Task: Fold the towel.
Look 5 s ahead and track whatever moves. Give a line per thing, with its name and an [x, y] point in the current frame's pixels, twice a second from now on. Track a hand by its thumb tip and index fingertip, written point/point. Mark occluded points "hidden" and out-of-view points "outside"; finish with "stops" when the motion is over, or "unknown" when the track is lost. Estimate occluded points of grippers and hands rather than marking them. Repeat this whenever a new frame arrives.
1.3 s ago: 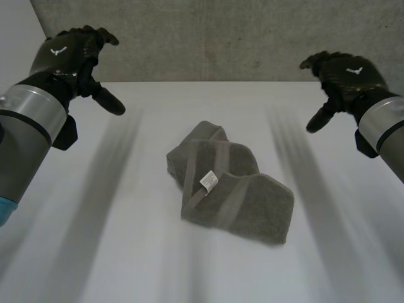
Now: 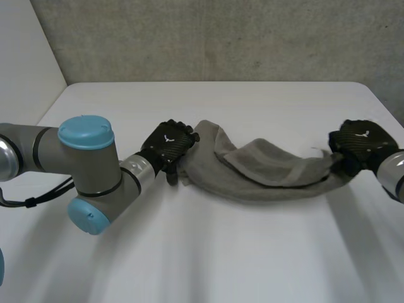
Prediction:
gray towel: [256, 169] [268, 176] [267, 178] [239, 192] [231, 197] [231, 198] [231, 198] [232, 198] [233, 199] [234, 201] [234, 204]
left black robot hand: [172, 182]/[198, 139] [181, 180]/[203, 146] [182, 172]/[197, 148] [157, 212]/[174, 188] [141, 190]/[169, 147] [148, 180]/[175, 137] [158, 179]/[183, 140] [159, 181]/[181, 147] [156, 185]/[172, 157] [156, 194]/[170, 169] [160, 205]/[176, 178]
right black robot hand: [335, 169]/[332, 151] [319, 193]/[300, 154] [303, 176]/[289, 153] [306, 177]/[291, 149] [264, 184]/[247, 150] [241, 179]/[225, 152] [225, 173]/[212, 154] [244, 172]/[233, 157] [286, 175]/[277, 161] [309, 177]/[299, 152] [302, 177]/[288, 138]

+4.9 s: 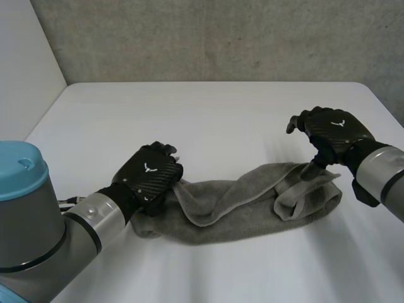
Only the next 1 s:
gray towel: [234, 204] [232, 204] [222, 193]
left black robot hand: [162, 206]/[177, 179] [156, 201]/[170, 174] [117, 169]/[128, 147]
right black robot hand: [304, 177]/[288, 131] [296, 179]/[288, 163] [321, 150]/[311, 143]

